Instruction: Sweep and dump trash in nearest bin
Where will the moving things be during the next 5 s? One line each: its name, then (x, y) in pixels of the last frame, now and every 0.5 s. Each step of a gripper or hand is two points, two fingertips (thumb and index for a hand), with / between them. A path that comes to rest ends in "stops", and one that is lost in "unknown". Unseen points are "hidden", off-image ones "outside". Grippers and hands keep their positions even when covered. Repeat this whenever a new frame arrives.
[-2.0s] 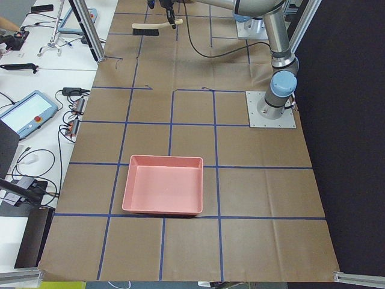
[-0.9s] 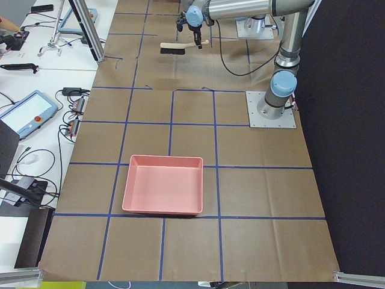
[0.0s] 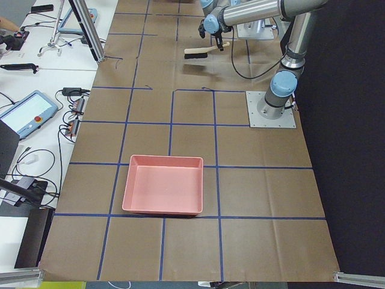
cream hand brush with black bristles: (202, 52) (207, 53) (209, 55) stops
robot's left gripper: (221, 51)/(221, 49) (227, 54)/(226, 51) (227, 55)/(227, 52) (227, 56)/(226, 52) (225, 56)/(224, 48) (219, 54)/(218, 43) (207, 56)/(206, 45) (204, 56)/(202, 45) (204, 59)/(200, 48) (203, 56)/(201, 45) (204, 53)/(203, 42)

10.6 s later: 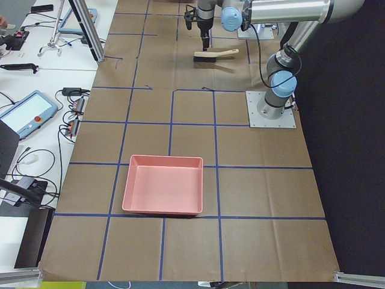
beige dustpan: hidden hidden hidden hidden hidden hidden hidden hidden hidden (150, 7) (150, 24)
human hand: (4, 28)/(7, 26) (5, 27)/(8, 25) (5, 26)/(7, 24) (4, 26)/(7, 24) (5, 26)/(8, 24) (8, 27)/(10, 26) (12, 29)/(15, 28) (16, 31)/(19, 30) stops
robot's right gripper: outside outside outside outside outside outside outside outside outside (167, 4)/(166, 1) (165, 29)/(164, 26)

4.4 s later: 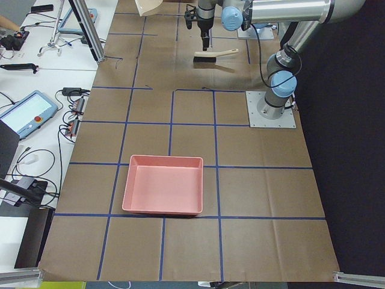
beige dustpan: (150, 3) (150, 20) (151, 37) (152, 48) (153, 52) (155, 55) stops
robot's right gripper: outside (165, 24)/(164, 21) (167, 42)/(167, 39) (170, 48)/(170, 45) (171, 52)/(171, 49) (172, 54)/(172, 51) (171, 54)/(171, 49) (168, 52)/(168, 43) (163, 40)/(164, 32) (164, 20)/(165, 12) (168, 3)/outside

